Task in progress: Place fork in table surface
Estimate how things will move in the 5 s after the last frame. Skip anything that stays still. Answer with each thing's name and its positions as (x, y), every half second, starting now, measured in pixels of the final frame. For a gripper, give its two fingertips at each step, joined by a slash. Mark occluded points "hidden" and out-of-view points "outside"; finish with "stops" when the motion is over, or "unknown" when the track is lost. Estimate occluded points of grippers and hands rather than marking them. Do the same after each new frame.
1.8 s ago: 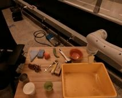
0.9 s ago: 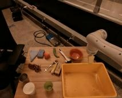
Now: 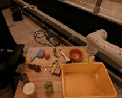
robot's right gripper: (90, 63)/(87, 51) (90, 62)/(85, 49) (80, 61)/(71, 50) (76, 62)/(65, 52) (74, 60)/(63, 51) (64, 56)/(53, 50) (57, 55)/(46, 49) (56, 55)/(45, 50) (57, 57)/(47, 51) (58, 58)/(48, 52) (59, 59)/(49, 54)

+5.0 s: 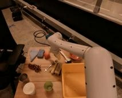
metal fork: (51, 65) (51, 65) (51, 65) (51, 65) (51, 65) (51, 65) (51, 65) (51, 65) (51, 64) (49, 61) (48, 59)
robot's right gripper: (59, 59)/(49, 54) (60, 60)/(50, 54) (60, 58)/(50, 54) (60, 59)/(50, 54) (60, 60)/(50, 55) (59, 61)/(49, 57) (60, 62)/(50, 58) (58, 62)/(51, 59) (55, 60)/(54, 60) (55, 60)/(54, 59) (53, 56)/(53, 55)

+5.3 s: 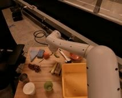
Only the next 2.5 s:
metal fork: (47, 57) (51, 54) (51, 57) (51, 59) (51, 62) (51, 63)
robot's right gripper: (53, 53)/(53, 53) (57, 51)/(56, 50) (58, 54)/(57, 53) (60, 58)/(56, 56) (61, 61)/(55, 56) (61, 61)/(55, 56)

